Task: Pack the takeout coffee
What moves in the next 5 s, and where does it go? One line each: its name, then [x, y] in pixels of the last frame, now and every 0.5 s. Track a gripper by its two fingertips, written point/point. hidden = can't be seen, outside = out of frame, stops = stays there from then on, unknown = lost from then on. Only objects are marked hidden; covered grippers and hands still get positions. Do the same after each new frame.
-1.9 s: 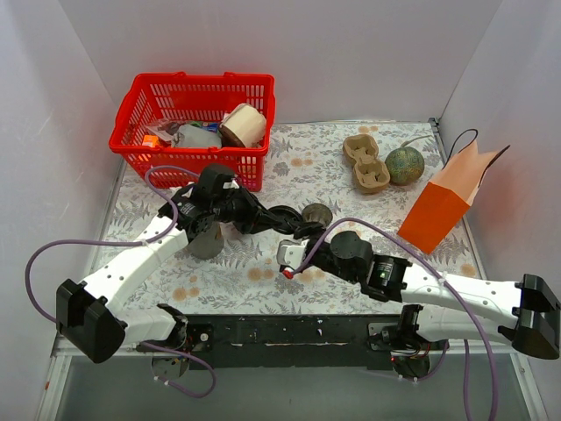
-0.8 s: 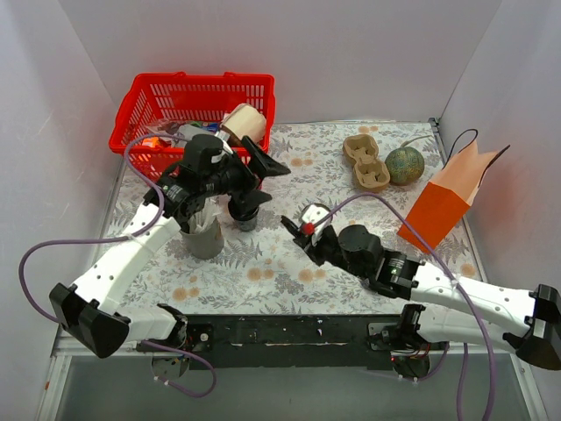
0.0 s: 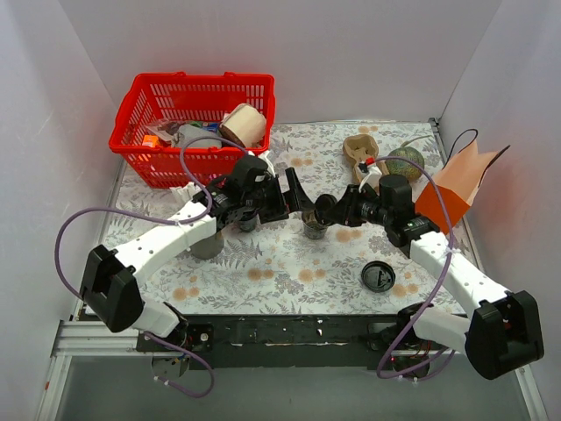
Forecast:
black cup lid: [325, 209] [323, 210] [320, 206] [321, 206] [320, 207] [318, 209] [317, 210] stops
robot's left gripper: [288, 215]/[313, 206] [291, 218]/[316, 208] [290, 220]/[315, 208] [291, 223]/[315, 211] [293, 216]/[316, 202] [298, 216]/[319, 202] stops
robot's right gripper: [324, 213]/[327, 213] [320, 212]/[325, 212] [322, 212]/[327, 213] [325, 206]/[335, 208] [326, 205]/[337, 207] [325, 208]/[336, 209] [323, 211]/[336, 212] stops

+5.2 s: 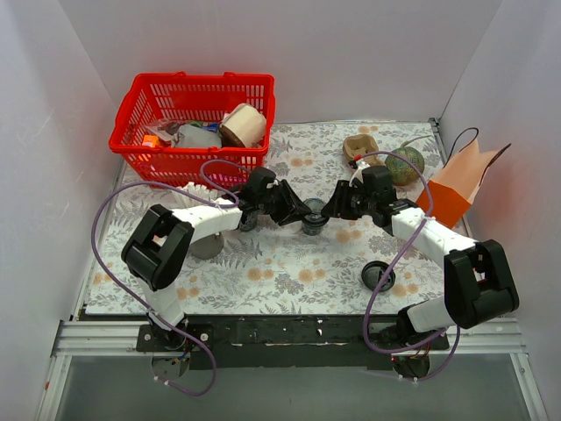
black cup lid: [314, 211] [314, 211] [313, 211] [313, 211] [313, 210] [317, 215] [318, 215] [317, 214] [313, 206] [308, 195] [300, 182]
dark coffee cup: [313, 218] [313, 218] [313, 218] [313, 218] [313, 217] [316, 222] [317, 222] [316, 221] [312, 213] [308, 203] [300, 190]
robot's left gripper: [300, 217]/[308, 211] [294, 220]/[308, 210] [288, 214]/[310, 201] [295, 212]/[308, 203] [301, 210]/[307, 205] [295, 222]/[315, 210] [299, 226]/[319, 215] [305, 225]/[315, 220] [298, 220]/[316, 211] [291, 215]/[317, 203] [270, 200]/[294, 191]
robot's right gripper: [323, 210]/[332, 211] [323, 209]/[331, 210] [320, 197]/[333, 199] [317, 204]/[327, 206] [318, 204]/[324, 205] [317, 202]/[332, 204] [322, 210]/[336, 212] [323, 214]/[330, 215] [323, 208]/[329, 209] [318, 196]/[325, 198] [307, 181]/[320, 185]

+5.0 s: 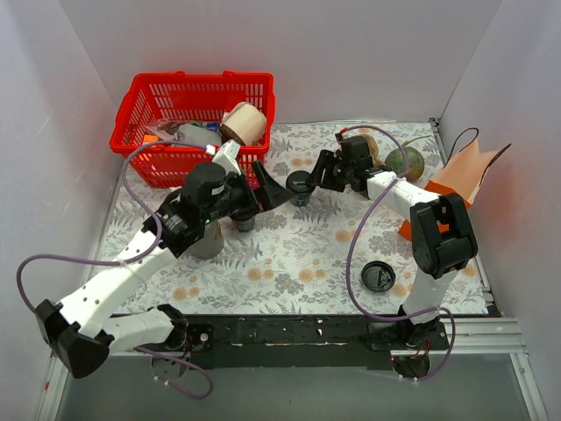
cardboard cup carrier: [366, 163] [366, 163] [366, 163] [366, 163] [364, 164] [364, 164] [365, 164] [367, 164] [361, 162] [350, 157] [343, 163]
cardboard cup carrier stack: [366, 166] [366, 166] [366, 166] [366, 166] [364, 167] [364, 167] [362, 168] [359, 170] [352, 170] [339, 169] [339, 169]
robot's left gripper: [267, 202]/[292, 193] [247, 228]/[273, 222] [243, 235]/[269, 229] [243, 236]/[269, 230] [242, 235]/[268, 228] [243, 236]/[270, 230] [244, 237]/[271, 230] [245, 237]/[271, 230] [245, 238]/[271, 231] [244, 239]/[270, 232] [241, 240]/[267, 232]
robot's right gripper: [307, 181]/[321, 185] [319, 163]/[340, 163] [353, 162]/[371, 161] [352, 167]/[364, 168] [353, 169]/[357, 169] [354, 168]/[355, 168] [359, 164]/[359, 164] [371, 160]/[371, 160] [354, 161]/[354, 161] [350, 153]/[350, 153] [361, 162]/[361, 162]

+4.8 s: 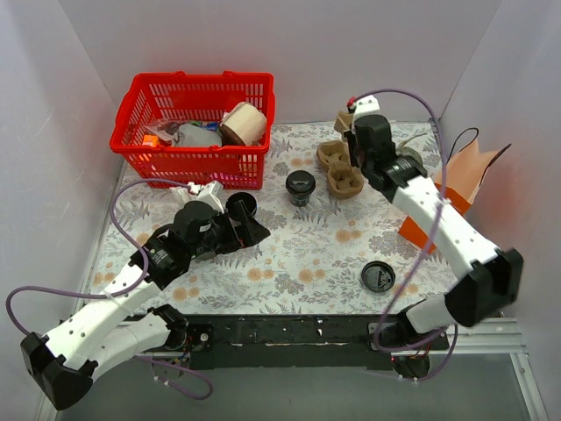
cardboard cup carrier: [357, 140] [317, 206] [263, 270] [232, 282] [236, 285] stops
orange paper bag: [448, 196] [448, 196] [448, 196] [448, 196] [448, 196] [448, 196] [448, 196] [449, 188] [405, 183] [352, 211] [331, 226]
robot's left gripper: [244, 238]/[269, 231] [230, 240]/[256, 231] [209, 241]/[236, 227] [208, 243]/[235, 228] [212, 243]/[239, 228] [222, 243]/[249, 230] [227, 244]/[254, 234] [230, 243]/[257, 232] [230, 245]/[256, 234] [226, 253]/[254, 241] [217, 262]/[245, 248]
robot's right gripper: [360, 147]/[360, 147] [331, 209]/[331, 209] [280, 270]/[280, 270] [248, 279]/[247, 277] [262, 259]/[270, 227] [382, 155]/[414, 160] [428, 164]/[455, 173] [443, 167]/[443, 167] [426, 142]/[426, 142] [344, 202]/[344, 202] [308, 218]/[314, 217]

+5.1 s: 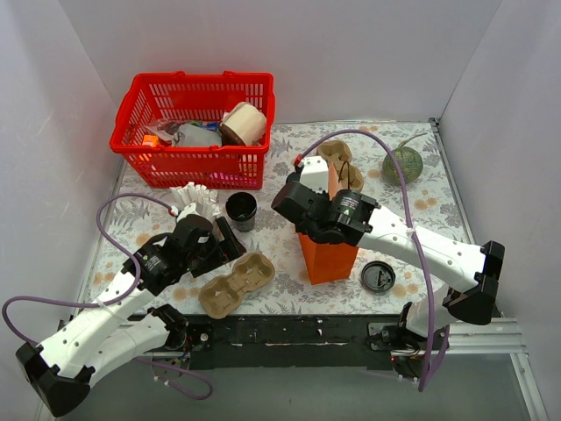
orange paper bag: [328, 227] [326, 228] [326, 228] [323, 229] [315, 231] [315, 231] [315, 231] [315, 231] [314, 231] [311, 232] [309, 232]
grey holder with white straws: [202, 227] [200, 226] [196, 223] [196, 224] [199, 226] [202, 226] [191, 221] [186, 220] stops
robot's left gripper: [216, 262]/[245, 249] [219, 270]/[247, 254] [222, 279]/[249, 262] [225, 283]/[253, 268] [226, 285]/[251, 271] [228, 286]/[250, 274] [217, 287]/[241, 274] [216, 271]/[246, 254] [225, 274]/[257, 271] [225, 285]/[252, 283] [225, 288]/[247, 283]
robot's right gripper: [303, 216]/[311, 215] [302, 198]/[331, 193] [328, 182]/[361, 175] [362, 177]/[368, 176] [368, 189]/[368, 189] [366, 190]/[366, 190] [366, 190]/[366, 190] [367, 189]/[367, 189] [365, 191]/[365, 191] [364, 195]/[364, 195] [363, 198]/[363, 198]

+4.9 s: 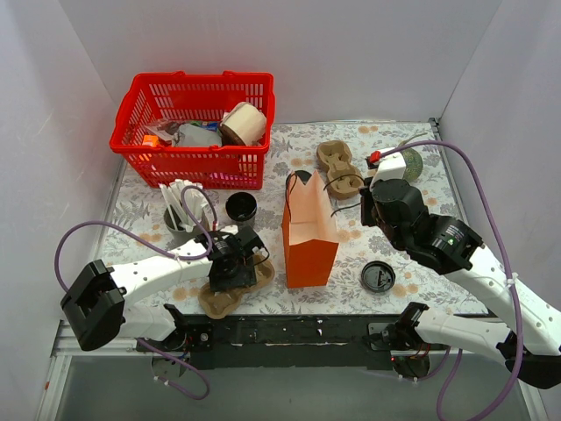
cardboard cup carrier: [236, 285] [236, 285] [236, 281] [246, 232] [284, 170] [311, 186] [311, 196] [304, 195] [300, 190] [305, 209] [329, 200]
orange paper bag: [309, 232] [308, 232] [308, 232] [308, 232] [296, 233] [290, 233] [289, 233] [289, 233] [289, 233] [294, 225] [304, 226]
robot's left gripper: [225, 288]/[247, 284] [227, 288]/[244, 283] [228, 285]/[240, 281] [236, 243]/[248, 239] [252, 154]/[263, 158] [301, 182]/[304, 198] [303, 197]/[303, 212] [289, 187]/[292, 203] [285, 184]/[288, 200] [291, 197]/[291, 214] [317, 188]/[320, 201]
robot's right gripper: [363, 197]/[363, 197] [361, 200]/[361, 200] [361, 201]/[361, 201] [361, 201]/[361, 201] [340, 184]/[340, 184] [330, 168]/[330, 168] [337, 170]/[337, 170] [320, 187]/[329, 182] [302, 212]/[313, 207] [309, 203]/[309, 203] [321, 202]/[321, 202]

